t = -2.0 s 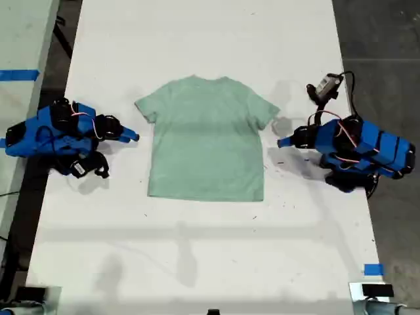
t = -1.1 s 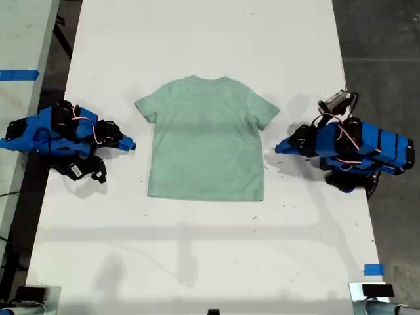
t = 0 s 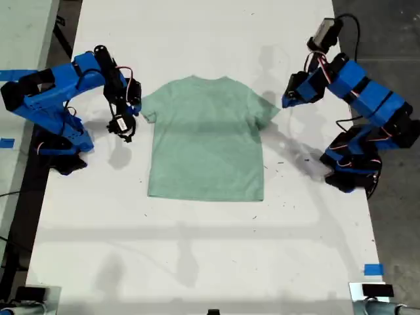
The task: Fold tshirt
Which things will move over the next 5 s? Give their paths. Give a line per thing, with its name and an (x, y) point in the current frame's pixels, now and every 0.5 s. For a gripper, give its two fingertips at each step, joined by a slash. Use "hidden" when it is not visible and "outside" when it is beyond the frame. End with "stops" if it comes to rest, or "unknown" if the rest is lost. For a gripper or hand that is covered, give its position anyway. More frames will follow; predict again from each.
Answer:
left gripper: (138, 112)/(135, 116) (139, 110)/(130, 112) (139, 108)/(125, 109) (140, 107)/(122, 109) (141, 110)/(123, 110) (142, 110)/(123, 111) (144, 111)/(125, 112) (141, 111)/(125, 112) (161, 89)/(137, 90) (169, 91)/(146, 92) (173, 96)/(153, 97)
right gripper: (283, 105)/(285, 108) (272, 107)/(283, 109) (262, 108)/(281, 110) (261, 109)/(278, 110) (267, 106)/(270, 107) (246, 95)/(250, 96) (211, 105)/(216, 106) (217, 104)/(237, 106) (241, 119)/(264, 121) (246, 124)/(269, 126) (250, 128)/(272, 131)

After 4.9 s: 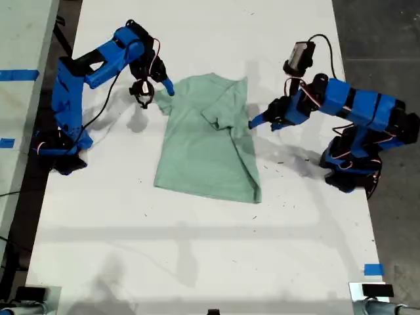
green t-shirt: (207, 138) (205, 138) (198, 135) (194, 133) (196, 134) (197, 134) (199, 135) (199, 135) (199, 135) (200, 136) (206, 139)
left gripper: (173, 94)/(152, 95) (170, 101)/(155, 101) (159, 99)/(152, 99) (160, 93)/(157, 94) (172, 91)/(167, 91) (177, 101)/(166, 98) (176, 116)/(160, 111) (159, 143)/(139, 140) (153, 146)/(132, 144) stops
right gripper: (249, 127)/(272, 130) (253, 131)/(275, 134) (256, 131)/(278, 135) (259, 132)/(280, 136) (260, 133)/(280, 137) (259, 135)/(280, 139) (256, 141)/(277, 143) (245, 156)/(268, 156) (241, 166)/(263, 164) (237, 173)/(251, 171) (245, 171)/(252, 170)

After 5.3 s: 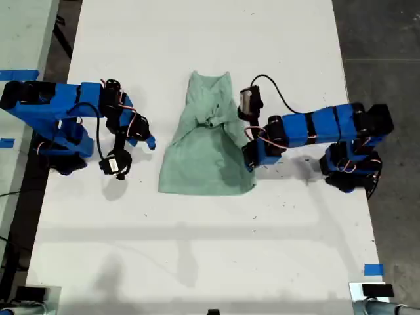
green t-shirt: (209, 140) (204, 139) (204, 139) (205, 139) (201, 139) stops
left gripper: (154, 148)/(135, 146) (154, 149)/(135, 146) (158, 151)/(139, 148) (169, 161)/(149, 157) (165, 163)/(154, 162) (167, 160)/(163, 160) (191, 164)/(182, 162) (194, 169)/(178, 165) (178, 168)/(158, 164) (178, 172)/(159, 169) (183, 177)/(170, 176)
right gripper: (249, 170)/(253, 170) (213, 175)/(222, 174) (207, 173)/(228, 171) (217, 169)/(241, 167) (221, 168)/(246, 166) (221, 169)/(246, 167) (222, 170)/(246, 168) (218, 174)/(242, 171) (212, 178)/(236, 176) (208, 184)/(229, 181) (208, 189)/(223, 187)

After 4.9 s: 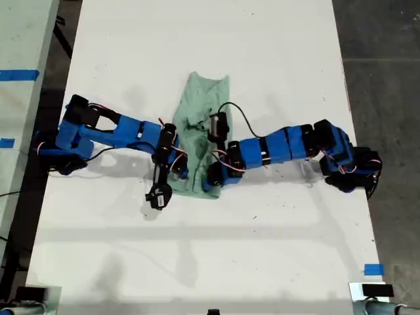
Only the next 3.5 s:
left gripper: (185, 177)/(170, 176) (175, 179)/(172, 178) (181, 148)/(170, 147) (187, 117)/(168, 116) (188, 95)/(164, 95) (170, 110)/(151, 112) (151, 126)/(139, 128) (136, 138)/(129, 141)
right gripper: (205, 189)/(222, 186) (220, 191)/(224, 190) (222, 153)/(234, 158) (224, 116)/(244, 125) (229, 90)/(254, 103) (246, 110)/(263, 120) (263, 130)/(272, 137) (277, 146)/(279, 150)

